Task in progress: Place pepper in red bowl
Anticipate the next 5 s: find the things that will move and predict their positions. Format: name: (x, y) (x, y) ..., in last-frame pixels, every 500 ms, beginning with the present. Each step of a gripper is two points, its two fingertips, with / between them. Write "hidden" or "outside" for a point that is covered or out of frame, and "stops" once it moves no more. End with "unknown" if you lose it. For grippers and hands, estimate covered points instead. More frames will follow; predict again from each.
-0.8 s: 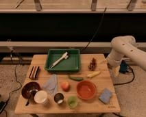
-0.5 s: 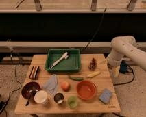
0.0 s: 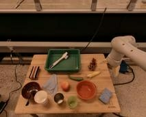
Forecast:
robot's right gripper: (114, 77)/(101, 66) (114, 77)/(101, 66) (114, 77)/(100, 66) (110, 78)/(97, 68) (96, 80)/(83, 70) (85, 79)/(72, 71) (80, 81)/(66, 74) (76, 80)/(63, 75) (75, 80)/(62, 75) (76, 81)/(63, 76) (78, 81)/(66, 74)

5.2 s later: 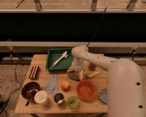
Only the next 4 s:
green pepper: (76, 78) (76, 78) (76, 78) (75, 79) (74, 80) (74, 78) (77, 77) (82, 80) (87, 83)
robot's right gripper: (80, 81)/(68, 74) (82, 82)/(70, 74) (82, 83)/(71, 75) (80, 83)/(71, 77) (78, 80)/(75, 78) (78, 77)/(77, 77) (81, 73)/(81, 73) (86, 76)/(86, 76) (90, 81)/(89, 80)

